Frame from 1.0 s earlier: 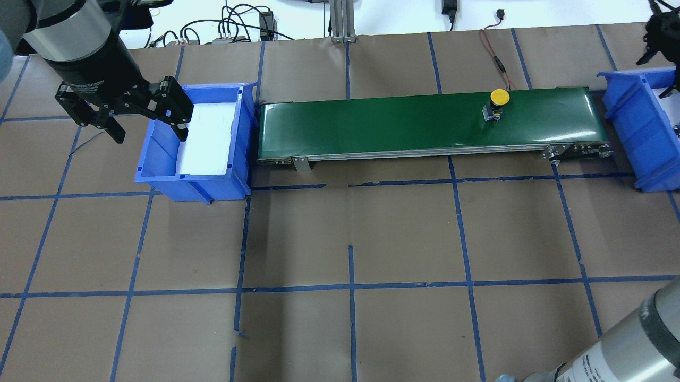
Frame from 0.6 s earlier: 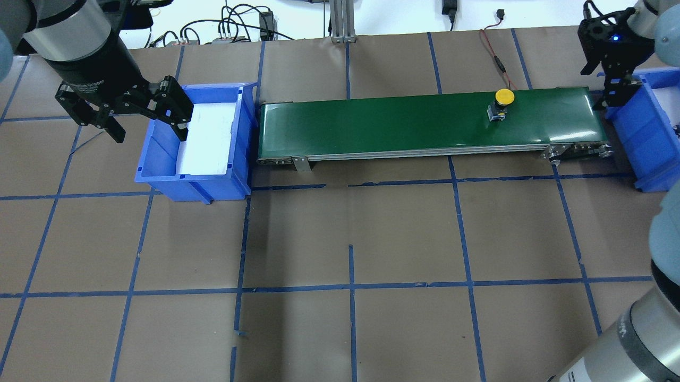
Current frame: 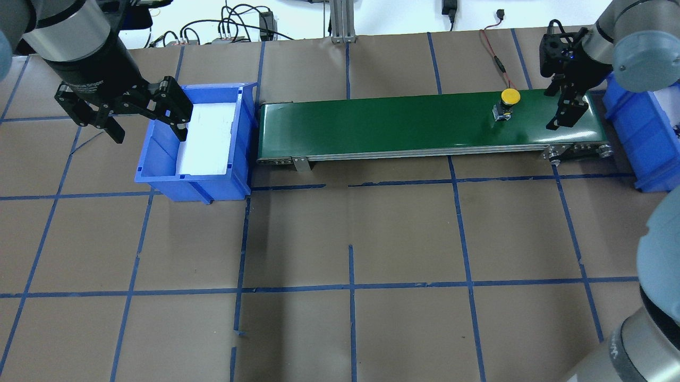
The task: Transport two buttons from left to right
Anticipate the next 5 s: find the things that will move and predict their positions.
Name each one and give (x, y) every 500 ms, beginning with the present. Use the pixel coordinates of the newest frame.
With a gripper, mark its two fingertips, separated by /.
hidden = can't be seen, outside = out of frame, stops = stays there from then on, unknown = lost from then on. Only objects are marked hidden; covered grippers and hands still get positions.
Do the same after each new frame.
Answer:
yellow push button: (507, 104) (512, 104) (517, 104) (522, 104) (526, 104) (530, 104) (534, 104) (558, 94) (613, 69) hidden hidden
robot's right gripper: (551, 126)/(550, 95) (542, 118)/(533, 86) (540, 125)/(528, 95) (540, 126)/(529, 96) (540, 125)/(529, 95) (540, 125)/(528, 95) (539, 125)/(529, 97) (544, 110)/(539, 96) (635, 85)/(629, 70) outside (670, 132)/(664, 117)

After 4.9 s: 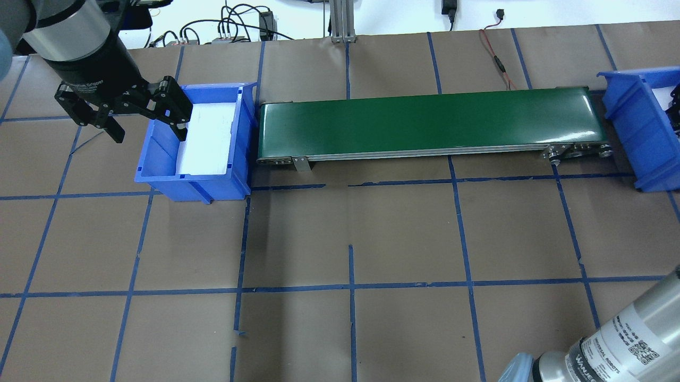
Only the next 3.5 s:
robot's right gripper: (673, 130)/(667, 115) (665, 132)/(659, 116) outside outside outside (605, 100)/(626, 58) (481, 113)/(520, 76) (447, 103)/(500, 80)

